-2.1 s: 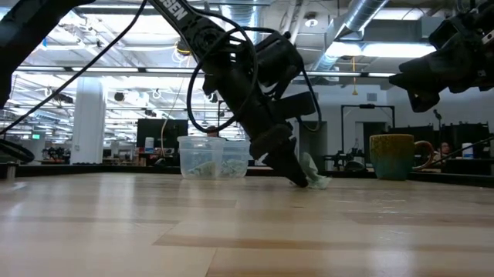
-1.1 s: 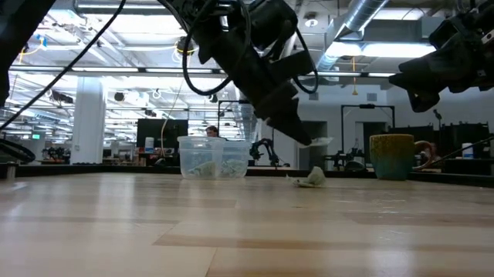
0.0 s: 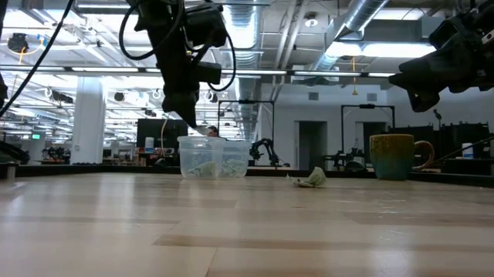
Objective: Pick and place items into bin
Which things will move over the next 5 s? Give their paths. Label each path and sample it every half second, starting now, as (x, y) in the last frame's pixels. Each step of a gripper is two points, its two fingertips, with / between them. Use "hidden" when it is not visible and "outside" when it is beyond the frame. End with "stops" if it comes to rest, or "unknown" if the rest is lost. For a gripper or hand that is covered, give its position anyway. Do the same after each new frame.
pale green leafy scrap: (201, 130) (200, 147) (199, 164) stops
robot's left gripper: (195, 126)/(195, 126) (200, 130)/(200, 132) (219, 125)/(219, 126) (274, 65)/(272, 62) (297, 88)/(299, 85) (323, 131)/(327, 129) (311, 158)/(314, 159) (307, 168)/(309, 172) (309, 166)/(312, 169) stops

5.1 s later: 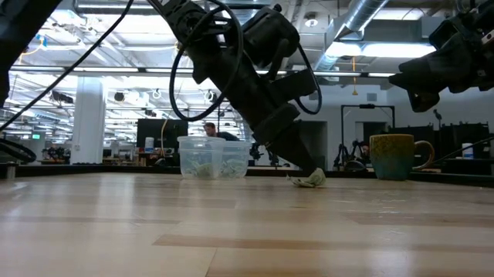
robot's left gripper: (312, 166)/(315, 169) (301, 162)/(304, 166) (310, 154)/(313, 157) (312, 157)/(314, 160) (316, 170)/(319, 174) (319, 170)/(322, 174) (324, 180)/(326, 183) (324, 182)/(324, 182) (320, 187)/(321, 188) (315, 201)/(319, 203) (312, 205)/(312, 205)

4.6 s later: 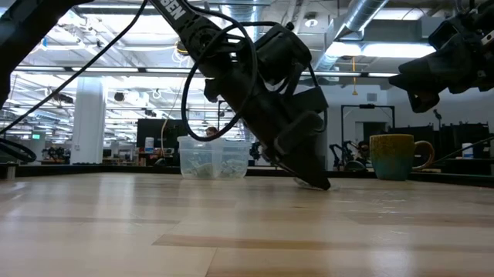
large crumpled green leafy scrap: (323, 182) (323, 181) (320, 124) (232, 107) (211, 121) (208, 143) (204, 165) (203, 169) stops
robot's left gripper: (313, 204)/(316, 205) (317, 196)/(317, 196) (331, 123)/(331, 123) (245, 107)/(245, 107) (208, 117)/(208, 117) (214, 122)/(218, 125) (287, 94)/(285, 90) (305, 156)/(309, 155) (310, 208)/(316, 209) (346, 181)/(346, 181) (338, 60)/(338, 60)

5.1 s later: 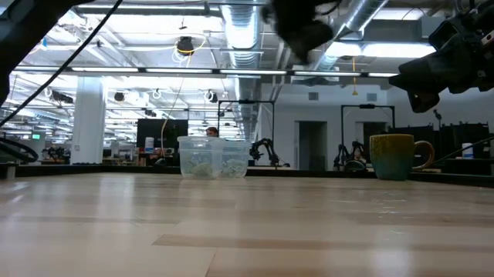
small flat green leafy scrap: hidden hidden (202, 144) (201, 158) stops
robot's left gripper: (309, 61)/(309, 61) (226, 99)/(226, 99) (198, 139)/(198, 139) (205, 137)/(206, 141) (225, 72)/(232, 73) (191, 32)/(194, 21) (154, 59)/(156, 51) (130, 58)/(119, 44) (135, 69)/(128, 57) stops

